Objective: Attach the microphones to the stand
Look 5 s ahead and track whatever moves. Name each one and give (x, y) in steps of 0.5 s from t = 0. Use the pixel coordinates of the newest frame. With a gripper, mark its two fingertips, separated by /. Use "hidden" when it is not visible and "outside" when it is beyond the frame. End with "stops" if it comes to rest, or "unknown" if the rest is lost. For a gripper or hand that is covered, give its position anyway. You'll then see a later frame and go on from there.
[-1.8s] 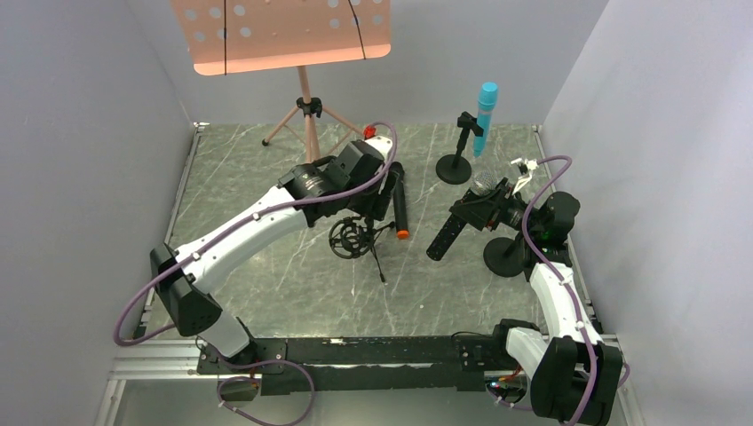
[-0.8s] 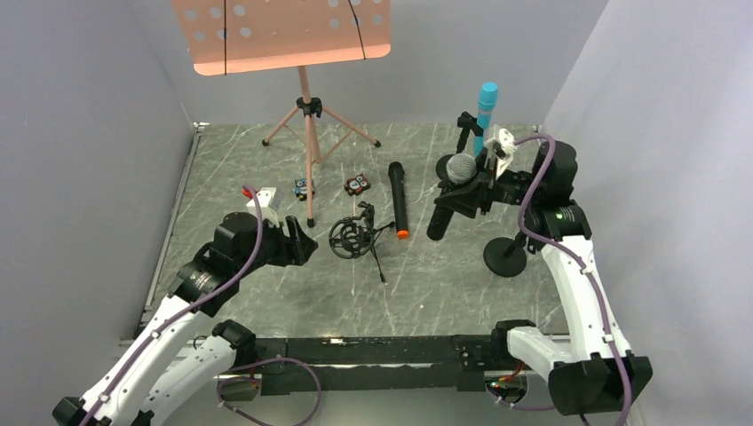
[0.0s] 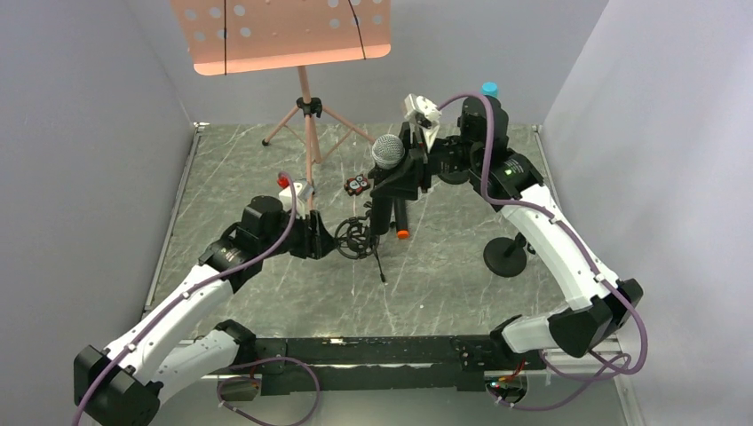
black microphone with silver mesh head: (384, 186) (385, 185) (396, 188) (363, 192) (356, 199) (358, 209) (360, 220) (362, 232) (364, 235) stops
robot's left gripper: (323, 240)/(338, 243) (306, 247)/(329, 252) (294, 238)/(323, 246) (301, 254)/(326, 260) (300, 255)/(325, 260) (304, 259)/(328, 265) (316, 259)/(338, 266) (322, 256)/(342, 263) (317, 254)/(338, 262) (312, 239)/(333, 252) (337, 205)/(354, 223)
robot's right gripper: (370, 191)/(368, 175) (366, 191)/(364, 176) (388, 189)/(387, 175) (342, 200)/(340, 186) (340, 205)/(340, 191) (349, 217)/(346, 200) (347, 230)/(344, 214) (351, 241)/(348, 226) (356, 253)/(351, 228) (371, 241)/(365, 206) (418, 240)/(420, 206)

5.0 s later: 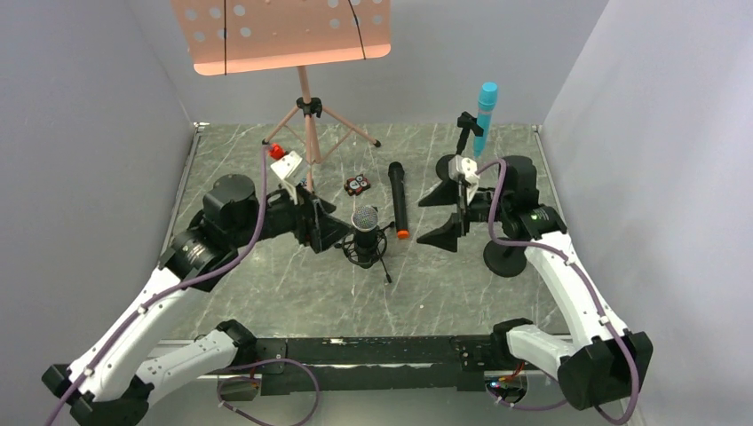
robot's left gripper: (335, 207)/(353, 226) (371, 200)/(374, 203) (369, 212)/(371, 213) (345, 192)/(370, 208) (307, 217)/(332, 223) (309, 226)/(332, 240) (323, 230)/(337, 235) (352, 261)/(355, 262) (365, 268)/(368, 269) (365, 265)/(369, 266) (350, 253)/(352, 253)
robot's right gripper: (417, 238)/(419, 204) (427, 245)/(431, 216) (431, 242)/(435, 213) (432, 241)/(437, 212) (434, 241)/(440, 212) (420, 258)/(419, 226) (403, 266)/(401, 235) (411, 257)/(414, 228) (415, 254)/(419, 225) stops

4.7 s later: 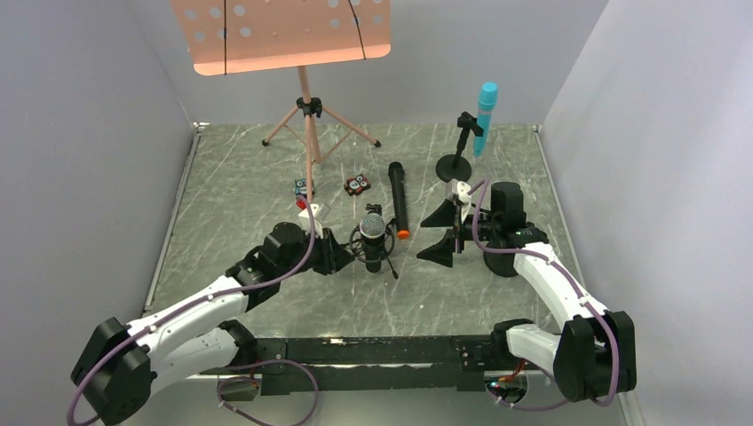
black microphone with silver mesh head: (373, 242) (373, 242) (392, 248) (399, 251) (399, 250) (398, 248) (397, 245) (379, 237) (321, 209) (266, 170) (255, 153)
black tripod stand with shock mount: (373, 240) (373, 240) (391, 246) (398, 248) (397, 248) (394, 246) (391, 245) (371, 238) (311, 212) (256, 176) (244, 160)
robot's left gripper: (350, 256)/(353, 256) (360, 252)/(361, 252) (389, 263)/(391, 263) (367, 251)/(385, 259) (367, 233)/(382, 248) (385, 230)/(395, 244) (399, 231)/(401, 233) (372, 236)/(375, 239) (290, 200)/(295, 201) (233, 192)/(237, 191) (233, 175)/(237, 174)
robot's right gripper: (417, 254)/(420, 225) (420, 253)/(423, 224) (421, 252)/(425, 223) (424, 250)/(429, 221) (432, 249)/(437, 221) stops

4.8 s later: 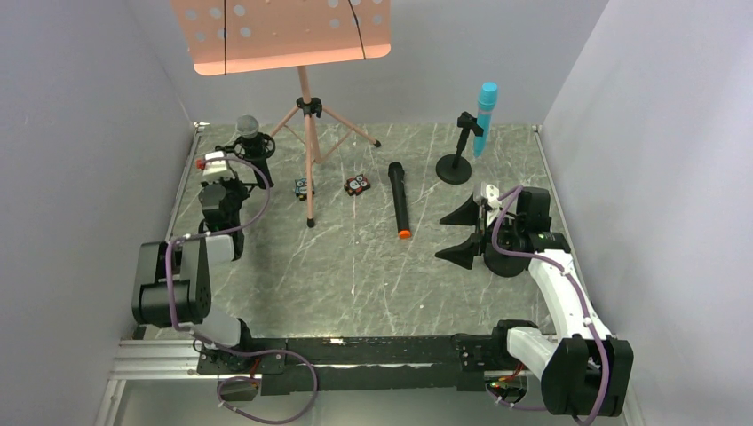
black tripod stand with shock mount: (244, 159) (244, 161) (241, 176) stops
black round-base stand with clip: (511, 252) (511, 252) (511, 252) (511, 252) (511, 252) (511, 252) (511, 252) (510, 251) (490, 252) (408, 264) (378, 287)
robot's left gripper: (230, 172)/(234, 171) (228, 174)/(239, 172) (226, 182)/(242, 179) (210, 187)/(240, 176) (220, 188)/(253, 183) (253, 220)/(282, 223) (258, 221)/(287, 228) (259, 222)/(288, 229) (259, 222)/(288, 229) (270, 219)/(296, 233) (276, 228)/(300, 242)
robot's right gripper: (436, 253)/(440, 221) (436, 252)/(440, 221) (436, 252)/(440, 221) (436, 253)/(440, 221) (445, 236)/(454, 203) (492, 190)/(528, 177) (513, 217)/(542, 210) (516, 231)/(532, 226) (510, 226)/(517, 223) (418, 239)/(420, 233) (378, 271)/(377, 253)

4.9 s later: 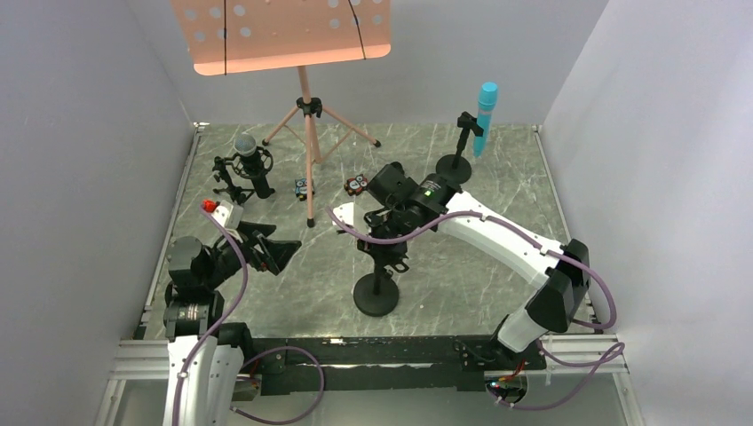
black microphone with orange end: (399, 200) (399, 200) (399, 200) (399, 200) (400, 200) (409, 198) (417, 182) (415, 183) (418, 185) (412, 185) (364, 189)
robot's left gripper: (275, 227)/(299, 241) (284, 233)/(305, 247) (317, 248)/(334, 264) (313, 245)/(332, 259) (312, 245)/(332, 259) (318, 244)/(335, 256) (343, 220)/(354, 229) (387, 183)/(409, 187) (403, 170)/(424, 171) (414, 170)/(424, 170) (362, 168)/(372, 175)
robot's right gripper: (378, 265)/(378, 257) (379, 249)/(377, 212) (404, 214)/(428, 200) (391, 209)/(414, 204) (396, 209)/(406, 206) (404, 209)/(415, 207) (415, 193)/(421, 189) (415, 199)/(417, 191) (415, 201)/(417, 193) (416, 203)/(418, 193) (437, 224)/(438, 192)

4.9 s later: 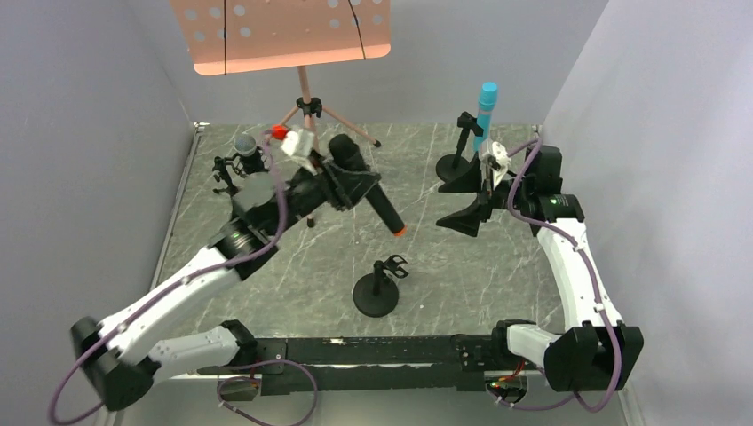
black microphone with orange end: (367, 185) (337, 223) (343, 230) (364, 228) (371, 228) (370, 228) (368, 228) (370, 230) (374, 232) stops
robot's left gripper: (369, 167)/(378, 173) (330, 210)/(339, 223) (349, 212)/(356, 226) (375, 212)/(381, 226) (381, 212)/(387, 225) (378, 212)/(385, 225) (374, 209)/(381, 223) (376, 210)/(382, 224) (381, 215)/(387, 228) stops
robot's right gripper: (436, 221)/(438, 190) (415, 271)/(414, 268) (405, 266)/(405, 266) (403, 270)/(402, 269) (403, 272)/(401, 264) (403, 273)/(401, 265) (400, 266)/(400, 263) (401, 270)/(399, 262) (402, 272)/(400, 260) (404, 273)/(401, 258) (411, 276)/(408, 259)

